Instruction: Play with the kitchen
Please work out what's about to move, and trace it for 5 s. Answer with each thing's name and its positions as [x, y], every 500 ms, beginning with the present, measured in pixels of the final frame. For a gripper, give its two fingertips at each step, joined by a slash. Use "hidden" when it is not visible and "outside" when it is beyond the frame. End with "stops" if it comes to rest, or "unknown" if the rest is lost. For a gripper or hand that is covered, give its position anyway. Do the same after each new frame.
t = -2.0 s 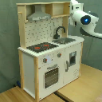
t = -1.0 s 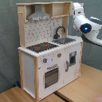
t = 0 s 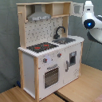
white toy microwave door: [77, 10] [77, 10] [77, 10] [77, 10] [77, 10] [77, 10] [76, 10] [75, 10] [72, 10] [69, 10] [67, 10]
gripper: [88, 6]/[87, 16] [96, 4]/[94, 14] [99, 6]/[97, 15] [98, 10]/[98, 10] [96, 9]/[96, 9] [94, 8]/[94, 8] [90, 8]/[90, 8] [85, 9]/[85, 9] [78, 11]/[78, 11] [73, 10]/[73, 10] [69, 10]/[69, 10]

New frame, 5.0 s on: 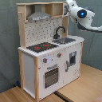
white toy microwave door: [67, 10] [65, 10] [63, 10] [62, 9] stops
gripper: [69, 10]/[69, 10] [65, 10]/[65, 10] [61, 10]/[61, 10] [59, 11]/[59, 11] [59, 14]/[59, 14] [60, 19]/[60, 19] [61, 21]/[61, 22] [61, 18]/[63, 27] [62, 22]/[63, 30] [63, 25]/[64, 33] [64, 28]/[65, 36]

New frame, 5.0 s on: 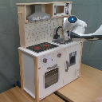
small steel pot: [62, 43] [62, 43] [62, 43] [62, 43] [62, 43] [62, 43] [62, 43] [62, 43] [62, 43] [62, 42] [60, 41]
gripper: [64, 28]/[65, 36] [65, 31]/[66, 38] [67, 33]/[68, 39] [66, 36]/[67, 41] [64, 37]/[65, 42] [63, 38]/[64, 43] [62, 39]/[63, 43] [62, 40]/[63, 44] [62, 42]/[62, 42] [62, 44]/[62, 44] [62, 45]/[62, 45]

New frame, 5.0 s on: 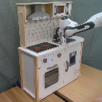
small steel pot: [60, 41] [57, 37] [55, 36] [51, 37] [48, 39] [45, 39] [42, 40] [40, 40] [37, 41] [36, 41] [36, 41]
gripper: [62, 45]/[62, 45] [60, 41]/[60, 41] [58, 38]/[58, 38] [55, 40]/[55, 40] [51, 41]/[51, 41] [49, 42]/[49, 42] [46, 43]/[46, 43] [43, 43]/[43, 43] [41, 43]/[41, 43] [40, 43]/[40, 43] [39, 44]/[39, 44]

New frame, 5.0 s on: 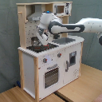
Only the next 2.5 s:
small steel pot: [36, 41] [37, 43] [38, 45] stops
gripper: [39, 44]/[39, 44] [40, 46]/[40, 46] [41, 46]/[41, 46] [40, 44]/[43, 48] [40, 40]/[44, 44] [41, 36]/[45, 41]

